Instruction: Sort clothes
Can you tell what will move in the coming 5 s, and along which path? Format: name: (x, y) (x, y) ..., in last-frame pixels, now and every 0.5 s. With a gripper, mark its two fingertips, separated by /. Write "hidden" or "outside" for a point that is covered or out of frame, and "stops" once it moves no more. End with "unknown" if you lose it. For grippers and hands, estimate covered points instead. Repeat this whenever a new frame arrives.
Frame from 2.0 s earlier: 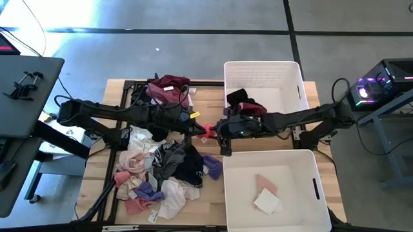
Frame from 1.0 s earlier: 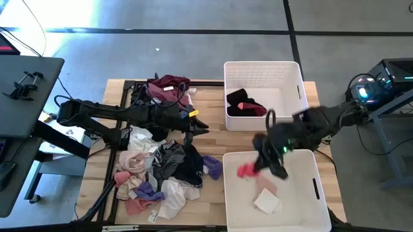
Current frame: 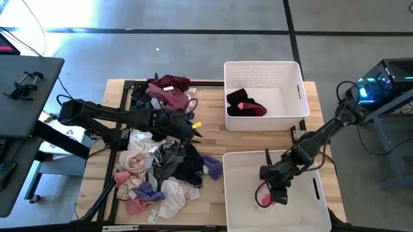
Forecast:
red sock: (266, 200) (258, 196) (249, 191) (246, 189) stops
purple sock: (212, 166) (212, 165) (212, 165) (212, 153) (216, 133) (216, 126) (211, 122) (228, 93) (244, 92) (247, 96) (247, 99)
robot's left gripper: (202, 139)/(200, 143) (213, 158)/(211, 165) (209, 157)/(208, 162) (204, 149)/(204, 149) (207, 128)/(207, 128) (209, 123)/(209, 124) (207, 121)/(207, 122) (190, 118)/(190, 122) (187, 117)/(187, 121) (184, 93)/(186, 96) (185, 90)/(188, 92)
robot's right gripper: (275, 199)/(276, 193) (267, 152)/(269, 146) (267, 144)/(269, 137) (264, 138)/(266, 131) (237, 132)/(240, 124) (210, 128)/(212, 117) (205, 124)/(205, 123) (233, 88)/(233, 88) (248, 92)/(248, 92) (251, 80)/(251, 80) (255, 97)/(255, 97)

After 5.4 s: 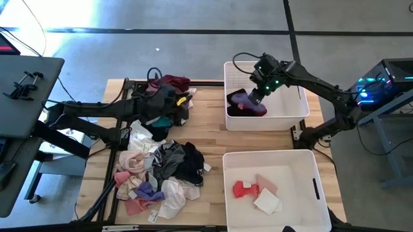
navy underwear: (189, 166) (189, 166) (189, 166) (189, 166) (189, 166) (197, 159) (207, 144) (206, 140) (202, 138) (198, 136) (206, 127)
robot's left gripper: (190, 94)/(192, 96) (195, 111)/(196, 114) (191, 124)/(191, 127) (189, 143)/(188, 146) (191, 159)/(191, 164) (195, 158)/(195, 158) (205, 137)/(205, 137) (209, 131)/(209, 131) (208, 129)/(208, 129) (211, 121)/(211, 121) (210, 117)/(209, 119)
robot's right gripper: (251, 97)/(253, 95) (237, 90)/(240, 88) (226, 107)/(230, 105) (238, 126)/(241, 122) (245, 131)/(247, 126) (244, 128)/(247, 124) (220, 131)/(223, 124) (206, 138)/(208, 127) (216, 137)/(218, 127) (206, 141)/(207, 131) (208, 122)/(208, 121)

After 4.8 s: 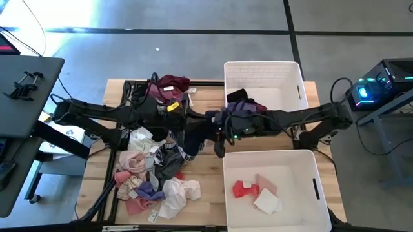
navy underwear: (196, 135) (223, 112) (256, 83) (273, 72) (259, 100) (254, 104) stops
dark grey underwear: (170, 162) (170, 162) (170, 162) (170, 162) (170, 162) (170, 162) (170, 162) (170, 162) (170, 162) (172, 163) (185, 158)
robot's left gripper: (210, 119)/(210, 119) (207, 118)/(207, 123) (207, 120)/(207, 124) (207, 120)/(207, 125) (202, 128)/(202, 132) (178, 147)/(179, 150) (176, 158)/(176, 158) (195, 149)/(195, 149) (177, 150)/(178, 156) (177, 155)/(177, 156) (191, 148)/(191, 148)
robot's right gripper: (200, 133)/(201, 131) (243, 93)/(244, 92) (279, 54)/(279, 54) (280, 52)/(280, 52) (259, 86)/(264, 84) (244, 90)/(248, 87) (235, 100)/(238, 97) (223, 114)/(225, 108) (213, 130)/(215, 125) (213, 127)/(216, 122) (213, 127)/(216, 122)

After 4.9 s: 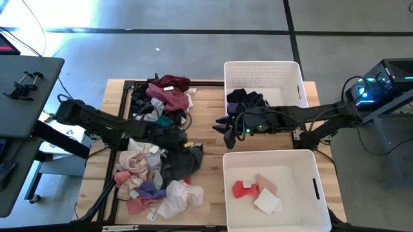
dark grey underwear: (181, 162) (199, 142) (205, 132) (199, 135) (190, 134) (207, 141) (209, 145) (209, 146) (209, 146) (209, 146) (205, 149)
robot's left gripper: (189, 151)/(189, 152) (200, 132)/(200, 132) (204, 122)/(204, 122) (205, 122)/(205, 122) (204, 126)/(204, 126) (197, 113)/(198, 117) (197, 106)/(198, 113) (197, 108)/(198, 115) (196, 115)/(197, 122) (203, 141)/(202, 147) (197, 146)/(197, 146)
robot's right gripper: (213, 127)/(216, 122) (215, 131)/(217, 126) (219, 133)/(222, 128) (203, 133)/(205, 127) (194, 130)/(194, 129) (209, 109)/(209, 109) (251, 68)/(251, 68) (285, 65)/(285, 65) (254, 93)/(254, 93) (225, 120)/(227, 115) (219, 145)/(220, 137)

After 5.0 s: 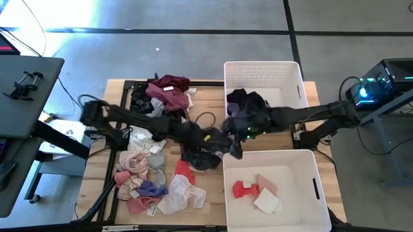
dark grey underwear: (205, 149) (208, 148) (205, 135) (237, 95) (261, 97) (265, 103) stops
robot's left gripper: (197, 146)/(197, 146) (205, 130)/(205, 130) (207, 123)/(207, 124) (193, 101)/(193, 106) (195, 107)/(195, 112) (192, 121)/(192, 125) (185, 127)/(185, 132) (185, 127)/(184, 132) (184, 116)/(185, 120) (182, 100)/(184, 103) (180, 95)/(182, 99)
robot's right gripper: (219, 145)/(220, 137) (205, 139)/(207, 131) (201, 116)/(201, 116) (251, 49)/(251, 49) (261, 78)/(261, 78) (263, 93)/(268, 89) (259, 98)/(265, 96) (262, 99)/(272, 96) (255, 104)/(257, 102) (258, 89)/(260, 87) (248, 85)/(254, 83)

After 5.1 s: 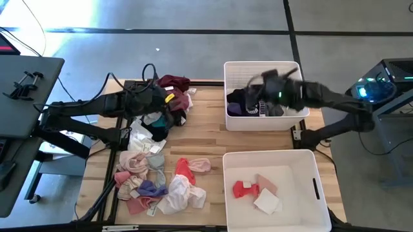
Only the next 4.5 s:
red sock: (185, 171) (185, 171) (185, 171) (185, 171) (185, 170) (184, 166) (184, 162) (185, 158) (187, 154) (193, 150)
pale pink garment: (197, 165) (197, 165) (197, 165) (197, 165) (196, 162) (192, 159) stops
robot's left gripper: (179, 98)/(181, 102) (174, 128)/(173, 132) (181, 158)/(179, 162) (190, 163)/(187, 169) (187, 164)/(185, 167) (181, 153)/(181, 153) (175, 155)/(174, 161) (181, 160)/(181, 160) (183, 152)/(183, 152) (190, 146)/(190, 146)
robot's right gripper: (244, 89)/(249, 87) (210, 128)/(214, 124) (202, 139)/(205, 133) (204, 144)/(208, 138) (209, 153)/(213, 147) (212, 154)/(216, 148) (212, 152)/(215, 146) (212, 151)/(216, 145) (211, 155)/(214, 149) (195, 154)/(200, 144)

